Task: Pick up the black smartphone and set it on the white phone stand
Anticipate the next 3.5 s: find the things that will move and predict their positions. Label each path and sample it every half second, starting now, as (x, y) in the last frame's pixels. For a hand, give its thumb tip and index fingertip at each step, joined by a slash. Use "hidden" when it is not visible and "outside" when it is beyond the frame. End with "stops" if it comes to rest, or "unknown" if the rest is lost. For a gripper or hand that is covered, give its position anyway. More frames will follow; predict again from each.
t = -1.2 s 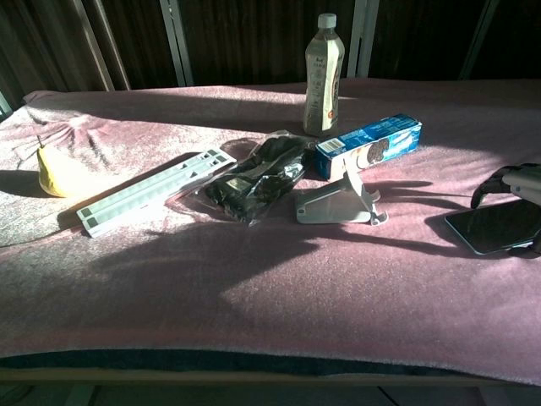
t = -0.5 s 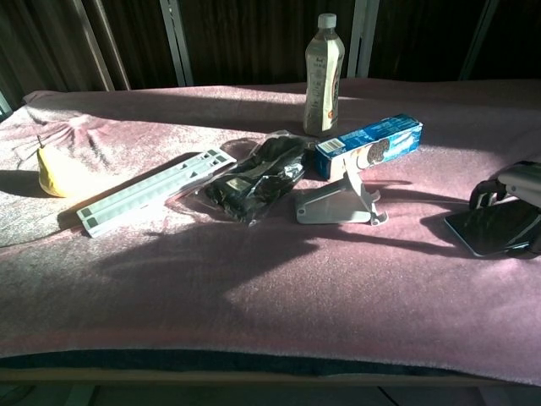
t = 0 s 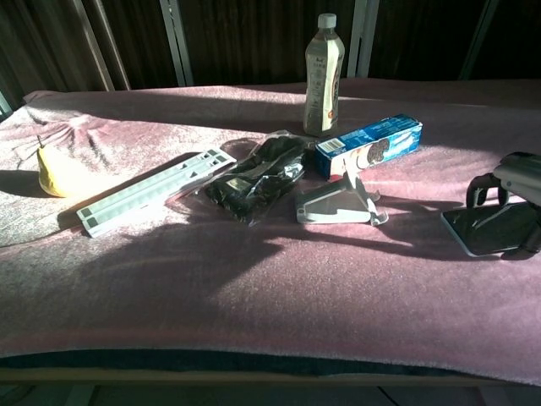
black smartphone: (499, 228) (474, 200) (398, 164) (356, 153) (351, 161) (352, 169) stops
five-fingered robot hand: (502, 257)/(470, 211) (470, 227)/(447, 177) (391, 182)/(381, 141) (345, 161)/(343, 129) (339, 164)/(337, 134) (340, 173)/(335, 143) (354, 179)/(352, 118) (462, 194)/(439, 99)

